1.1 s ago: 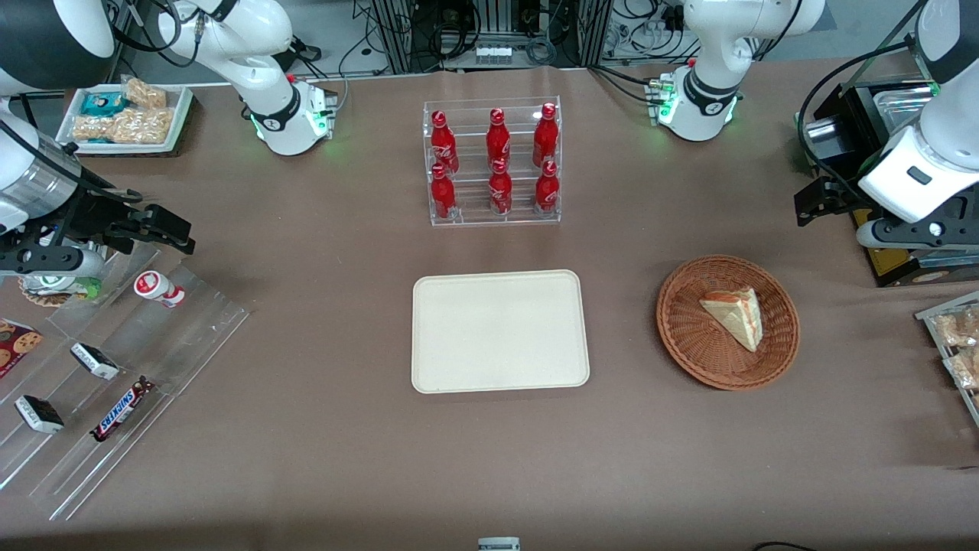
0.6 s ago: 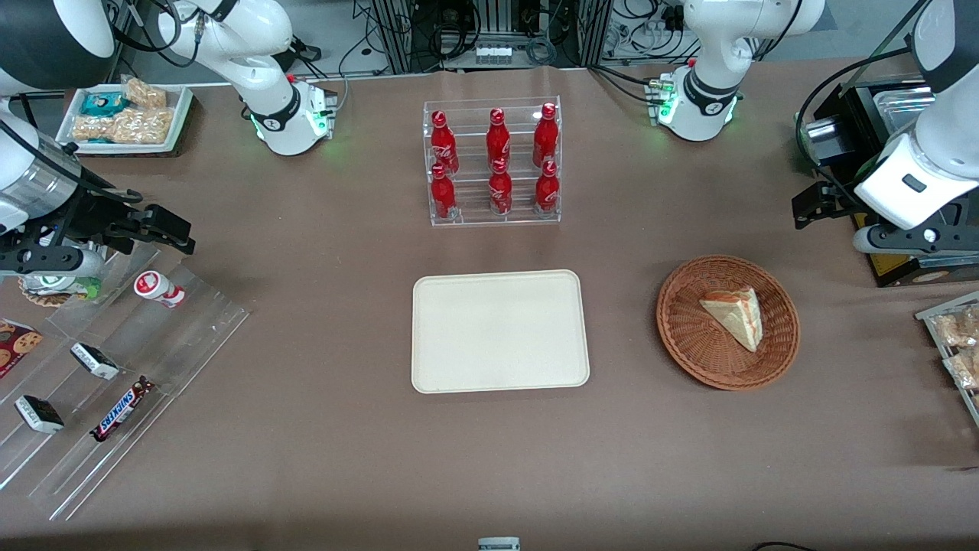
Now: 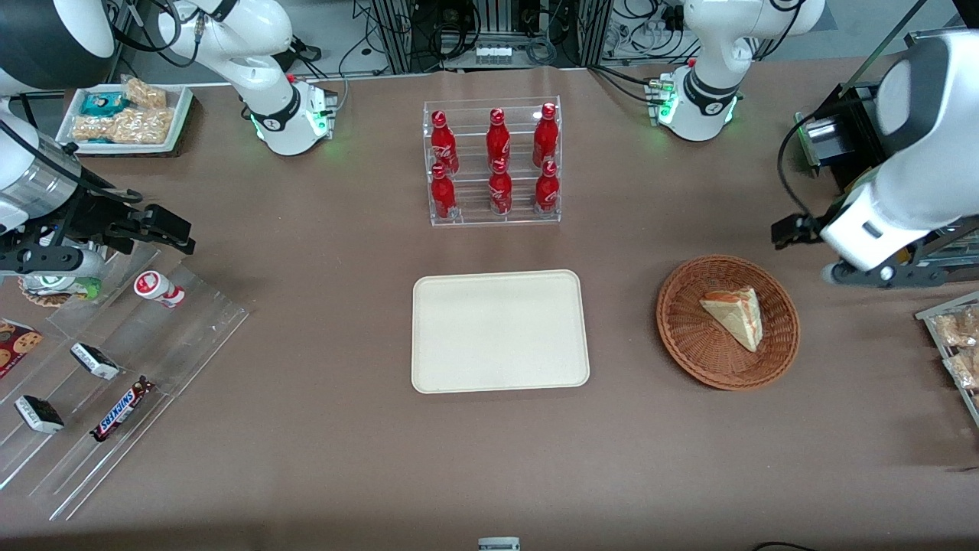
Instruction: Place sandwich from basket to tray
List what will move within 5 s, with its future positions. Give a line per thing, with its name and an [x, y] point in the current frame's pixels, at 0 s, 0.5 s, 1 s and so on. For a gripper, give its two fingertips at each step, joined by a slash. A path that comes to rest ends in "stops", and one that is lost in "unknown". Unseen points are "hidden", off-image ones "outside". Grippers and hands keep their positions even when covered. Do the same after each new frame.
wedge sandwich: [737, 315] [737, 315] [737, 315] [737, 315] [729, 318] [682, 331] [589, 329] [502, 328] [498, 328] stops
gripper: [780, 244]/[839, 245] [741, 287]/[791, 287] [734, 305]/[772, 287] [736, 323]/[756, 292] [739, 314]/[745, 305] [683, 324]/[688, 319] [567, 323]/[573, 320] [500, 315]/[506, 314] [483, 318]/[503, 315] [510, 293]/[560, 279] [599, 305]/[648, 287]

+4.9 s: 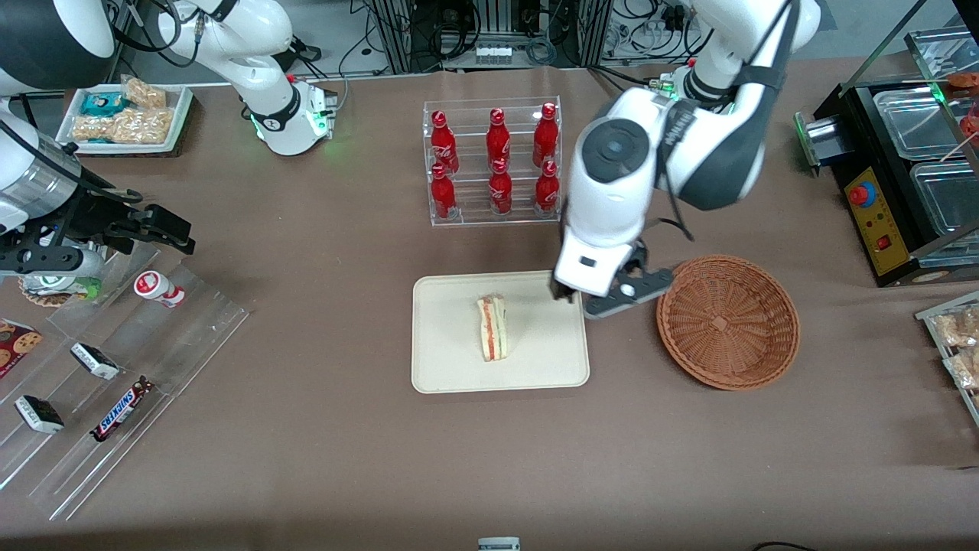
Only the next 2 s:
gripper: [572, 300]/[621, 281] [699, 290]/[752, 273] [736, 268]/[789, 252] [775, 248]/[829, 238] [808, 230]/[871, 229]

